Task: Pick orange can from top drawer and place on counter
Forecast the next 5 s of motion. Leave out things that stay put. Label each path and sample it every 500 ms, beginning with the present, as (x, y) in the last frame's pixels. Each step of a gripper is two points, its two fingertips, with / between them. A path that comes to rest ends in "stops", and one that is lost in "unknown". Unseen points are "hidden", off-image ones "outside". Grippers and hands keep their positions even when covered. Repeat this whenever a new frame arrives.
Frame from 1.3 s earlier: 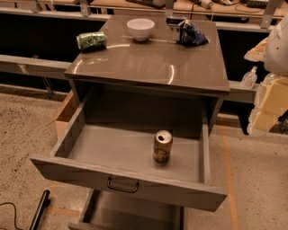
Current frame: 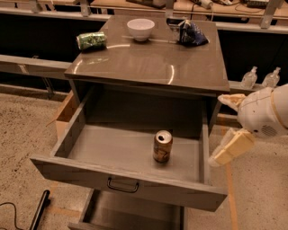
orange can: (162, 146) (162, 146) (162, 146) (162, 146) (162, 146) (162, 146) (162, 146) (162, 146) (162, 146) (163, 143) (166, 132)
robot gripper: (219, 98)/(211, 162) (209, 102)/(198, 162) (198, 107)/(185, 162) (191, 111)/(175, 163) (190, 114)/(173, 164) (189, 117)/(173, 164) (184, 120)/(169, 164) (177, 123)/(163, 164) (170, 128)/(158, 159) (166, 131)/(156, 150) (170, 120)/(159, 136)

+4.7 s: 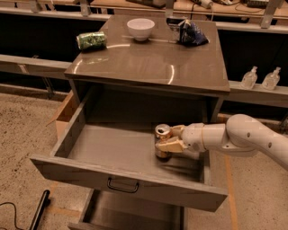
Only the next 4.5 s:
orange can: (163, 141) (170, 125) (180, 103) (185, 81) (191, 60) (199, 54) (204, 55) stops
robot gripper: (166, 129)/(156, 146) (173, 113)/(162, 129) (184, 92)/(172, 107) (190, 68)/(177, 85) (196, 47)/(183, 64) (203, 42)/(190, 58) (208, 44)/(195, 58) (208, 48)/(194, 61) (207, 51)/(193, 63) (215, 48)/(190, 72)

